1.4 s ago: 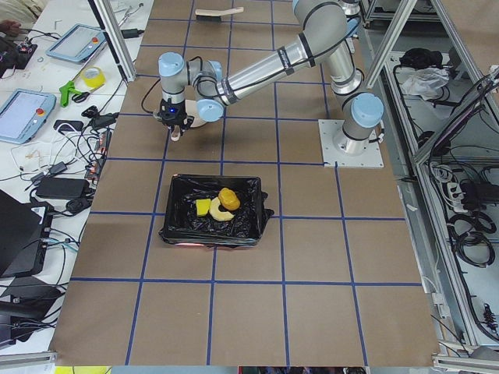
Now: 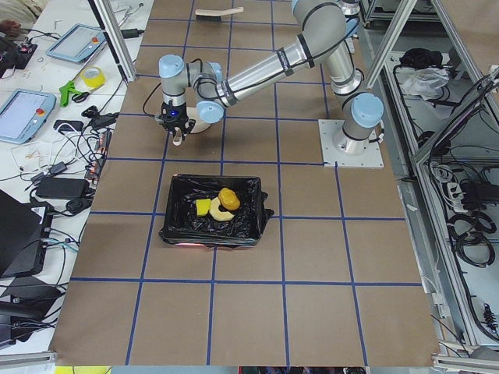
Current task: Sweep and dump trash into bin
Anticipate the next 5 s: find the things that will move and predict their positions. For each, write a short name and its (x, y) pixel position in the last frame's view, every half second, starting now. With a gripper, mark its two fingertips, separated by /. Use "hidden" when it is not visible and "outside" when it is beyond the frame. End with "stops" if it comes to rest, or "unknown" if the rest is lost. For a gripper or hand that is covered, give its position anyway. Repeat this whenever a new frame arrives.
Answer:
robot's left gripper: (183, 139)/(176, 138) (184, 139)/(177, 138) (187, 139)/(180, 138) (190, 140)/(181, 139) (191, 141)/(178, 139) (186, 131)/(170, 127) (187, 115)/(171, 102) (195, 97)/(186, 81) (203, 79)/(197, 62) (221, 76)/(216, 59) (226, 74)/(223, 58)

